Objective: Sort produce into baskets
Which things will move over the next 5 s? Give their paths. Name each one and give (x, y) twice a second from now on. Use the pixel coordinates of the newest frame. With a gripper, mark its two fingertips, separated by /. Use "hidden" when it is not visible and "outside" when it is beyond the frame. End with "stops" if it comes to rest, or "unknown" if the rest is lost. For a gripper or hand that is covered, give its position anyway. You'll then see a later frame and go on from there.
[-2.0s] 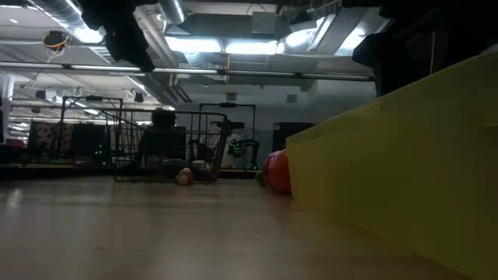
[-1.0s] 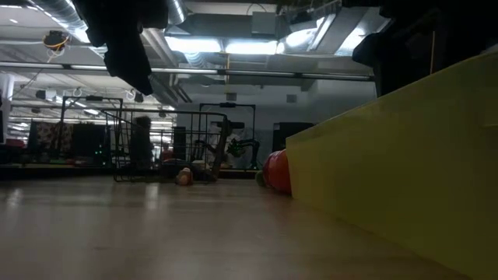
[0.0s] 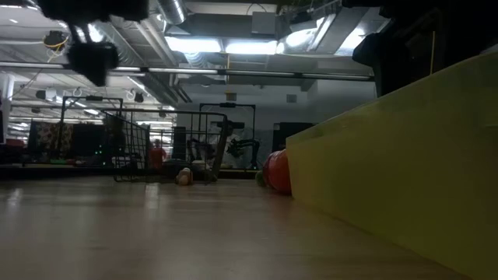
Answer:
green vegetable: hidden hidden hidden hidden hidden hidden (82, 61) (177, 69) (185, 99) (179, 119) (178, 147)
robot's left gripper: (102, 83)/(77, 16) outside outside outside outside outside (138, 87)/(141, 49) (210, 71)/(218, 51) (198, 104)/(208, 97) (194, 114)/(205, 109) (193, 115)/(205, 109)
robot's right gripper: (439, 83)/(384, 109) (439, 83)/(384, 109) (438, 83)/(384, 109) (438, 82)/(384, 109) (438, 82)/(384, 109) (433, 84)/(381, 109) (417, 90)/(373, 108) (412, 91)/(370, 108) (396, 95)/(361, 106) (395, 95)/(360, 106) (389, 96)/(357, 106)

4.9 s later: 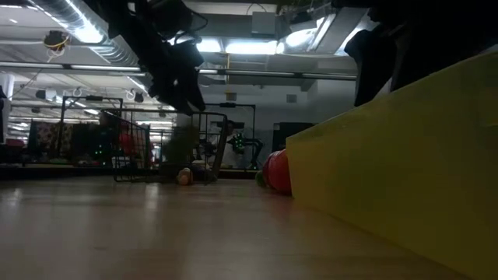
green vegetable: (181, 142) (166, 166) stops
robot's right gripper: (392, 95)/(358, 106) (359, 119)/(342, 120) (317, 135)/(315, 130) (309, 172)/(311, 166) (308, 179)/(310, 175) (310, 178)/(310, 176) (312, 164)/(311, 162) (312, 89)/(306, 91) (376, 76)/(355, 80) (371, 87)/(341, 91) (362, 94)/(332, 95)

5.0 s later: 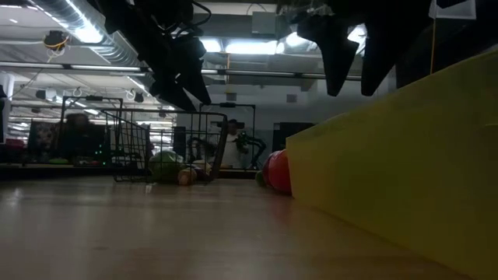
robot's right gripper: (362, 94)/(332, 95) (397, 101)/(377, 101) (419, 136)/(413, 129) (422, 146)/(417, 136) (407, 146)/(404, 139) (418, 157)/(410, 146) (424, 171)/(416, 158) (428, 175)/(420, 165) (427, 174)/(422, 168) (433, 173)/(429, 170) (399, 141)/(398, 145)

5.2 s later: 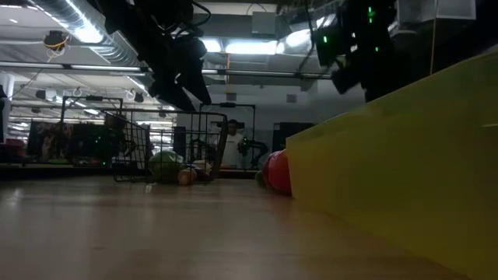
orange mango: hidden (384, 100) (393, 78) (405, 73) hidden hidden hidden hidden hidden hidden hidden
robot's left gripper: (196, 113)/(209, 104) (196, 113)/(209, 104) (199, 106)/(209, 99) (186, 75)/(188, 58) (59, 64)/(30, 5) outside outside outside outside outside outside
robot's right gripper: (392, 123)/(390, 128) (388, 85)/(377, 97) (412, 45)/(384, 67) (416, 46)/(385, 70) (423, 42)/(381, 73) stops

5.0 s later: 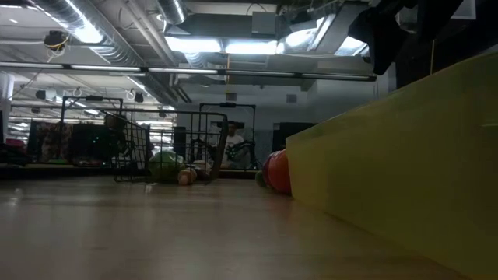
dark eggplant: hidden (11, 124) (221, 89) (230, 54) (194, 89) (179, 111) (186, 127) (193, 143) (200, 159) stops
robot's left gripper: outside outside (226, 116)/(228, 84) (237, 73)/(241, 56) (191, 99)/(195, 97) (175, 119)/(177, 119) (172, 123)/(173, 123) (171, 123)/(176, 122) (172, 123)/(178, 122) (180, 120)/(187, 118) (180, 120)/(187, 119)
robot's right gripper: (422, 39)/(378, 73) (422, 39)/(378, 73) (422, 39)/(378, 73) (422, 40)/(378, 73) (421, 40)/(378, 73) (419, 39)/(376, 73) (377, 79)/(356, 91) (331, 101)/(323, 105) (341, 154)/(339, 152) (337, 168)/(336, 166) (336, 173)/(335, 171)

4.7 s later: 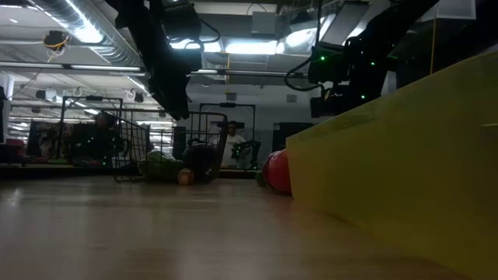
small beige mushroom: hidden hidden hidden hidden (286, 131) (236, 89) (224, 120) (212, 151) (202, 175) stops
robot's left gripper: (180, 120)/(187, 118) (179, 120)/(187, 119) (179, 120)/(187, 119) (179, 120)/(187, 119) (188, 109)/(196, 106) (200, 77)/(210, 70) (195, 67)/(208, 58) (195, 67)/(209, 57) (195, 68)/(208, 58) (193, 74)/(206, 65) (194, 74)/(206, 65)
robot's right gripper: (336, 171)/(335, 170) (337, 183)/(336, 181) (339, 186)/(337, 184) (333, 182)/(333, 182) (281, 131)/(283, 132) (233, 84)/(236, 87) (216, 108)/(219, 110) (214, 106)/(220, 110) (214, 104)/(222, 109) (251, 81)/(255, 84) (272, 85)/(274, 88)

